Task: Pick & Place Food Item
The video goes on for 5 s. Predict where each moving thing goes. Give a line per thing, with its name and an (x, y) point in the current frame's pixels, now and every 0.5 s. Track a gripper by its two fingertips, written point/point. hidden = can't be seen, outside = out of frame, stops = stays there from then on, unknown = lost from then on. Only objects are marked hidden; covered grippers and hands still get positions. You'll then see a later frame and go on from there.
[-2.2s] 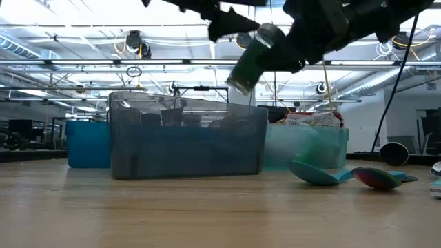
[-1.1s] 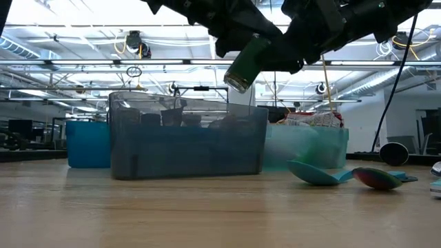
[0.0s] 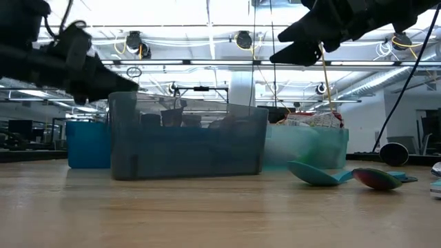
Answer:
robot's left gripper: (132, 88)/(135, 81) (130, 108)/(133, 101) (126, 126)/(131, 117) (129, 122)/(132, 109) (153, 82)/(153, 63) (172, 59)/(171, 41) (176, 58)/(177, 41) (175, 60)/(176, 43) stops
robot's right gripper: (277, 39)/(271, 59) (277, 39)/(271, 59) (277, 39)/(271, 59) (277, 39)/(271, 59) (284, 53)/(287, 65) (322, 122)/(337, 118) (310, 140)/(318, 139) (316, 142)/(331, 140) (316, 131)/(330, 132) (319, 152)/(331, 148) (320, 162)/(330, 159)

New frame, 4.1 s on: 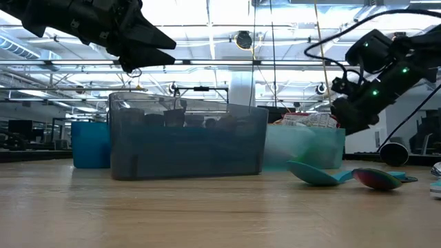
robot's left gripper: (175, 59)/(176, 44) (176, 58)/(175, 45) (176, 59)/(175, 45) (176, 58)/(175, 46) (176, 58)/(175, 46) (176, 58)/(175, 46) (175, 59)/(175, 46) (176, 58)/(177, 41) (209, 34)/(212, 17) (263, 46)/(268, 33) (262, 60)/(271, 45)
robot's right gripper: (321, 136)/(334, 136) (316, 154)/(328, 150) (321, 162)/(329, 159) (321, 153)/(322, 153) (318, 150)/(325, 149) (307, 153)/(317, 152) (304, 155)/(310, 154) (304, 122)/(310, 123) (298, 78)/(299, 83) (274, 81)/(272, 86) (265, 85)/(263, 89)

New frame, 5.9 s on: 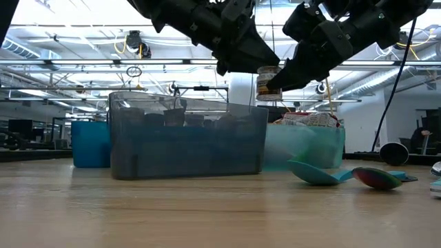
small yellow-label spice jar: (269, 81) (268, 79) (267, 78) (244, 65) (180, 74) (134, 114) hidden hidden hidden hidden hidden
purple-label bottle with black cap: (393, 154) (393, 154) (393, 154) (393, 154) (393, 154) (393, 154) (393, 154) (393, 154) (393, 154) (393, 154) (381, 154)
robot's left gripper: (270, 71)/(276, 62) (269, 74)/(277, 61) (270, 73)/(278, 62) (258, 55)/(262, 47) (181, 65)/(187, 60) (128, 122)/(135, 118) (111, 135)/(120, 133) (107, 139)/(125, 133) (136, 92)/(144, 79) (146, 74)/(153, 62) (145, 77)/(151, 68)
robot's right gripper: (267, 87)/(264, 91) (265, 85)/(263, 89) (264, 81)/(262, 86) (263, 77)/(260, 84) (275, 67)/(269, 80) (275, 65)/(269, 79) (275, 65)/(269, 80) (277, 67)/(270, 81) (326, 99)/(341, 105) (379, 136)/(411, 130) (340, 145)/(367, 149)

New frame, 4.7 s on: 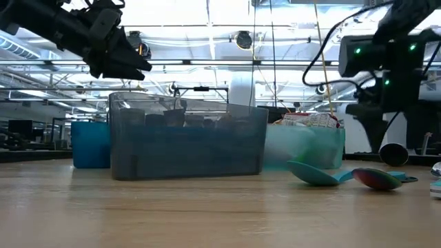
purple-label bottle with black cap: (393, 154) (373, 154) (376, 154) (379, 154) (382, 144) (360, 107) (283, 62) (250, 56) (244, 63) (239, 57) (230, 58)
robot's left gripper: (146, 76)/(152, 66) (146, 77)/(151, 68) (145, 77)/(152, 67) (145, 77)/(152, 67) (145, 77)/(152, 68) (146, 77)/(152, 68) (152, 68)/(158, 56) (197, 44)/(205, 28) (240, 49)/(251, 35) (244, 51)/(250, 40) (220, 29)/(225, 18)
robot's right gripper: (379, 149)/(412, 144) (314, 132)/(329, 133) (365, 133)/(363, 126) (411, 150)/(394, 145) (413, 156)/(404, 152) (391, 114)/(387, 111) (277, 72)/(276, 74) (243, 85)/(242, 86) (243, 89)/(242, 90) (245, 92)/(244, 93) (243, 75)/(242, 79)

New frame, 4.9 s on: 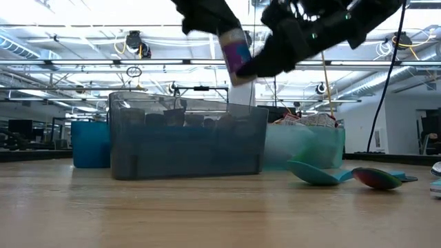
purple-label bottle with black cap: (236, 52) (206, 82) (177, 112) (153, 136) (150, 135) (148, 135) stops
robot's left gripper: (230, 37)/(235, 27) (181, 49)/(188, 45) (176, 97)/(184, 91) (154, 112)/(163, 110) (135, 119)/(144, 118) (129, 123)/(142, 121) (146, 81)/(153, 68) (117, 28)/(117, 11) (111, 72)/(119, 62) (113, 89)/(118, 77) (114, 91)/(117, 79)
robot's right gripper: (242, 83)/(241, 86) (265, 50)/(262, 62) (267, 46)/(265, 58) (268, 47)/(265, 59) (269, 48)/(266, 60) (270, 50)/(267, 62) (270, 50)/(267, 61) (313, 19)/(304, 33) (328, 24)/(322, 38) (344, 17)/(338, 34) (343, 31)/(336, 47)

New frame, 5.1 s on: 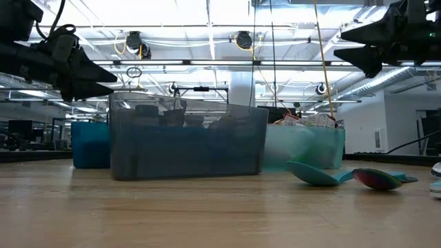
teal serving spoon: (338, 174) (338, 174) (338, 174) (338, 174) (338, 174) (338, 174) (332, 174) (324, 153) (255, 101) (187, 55) hidden
robot's right gripper: (341, 36)/(335, 52) (339, 42)/(333, 58) (346, 11)/(337, 34) outside/(336, 23) (337, 92)/(311, 102) (354, 151)/(324, 150) (348, 180)/(330, 176) (340, 172)/(337, 171) (259, 21)/(259, 22) (190, 75)/(190, 75) (190, 94)/(190, 96)

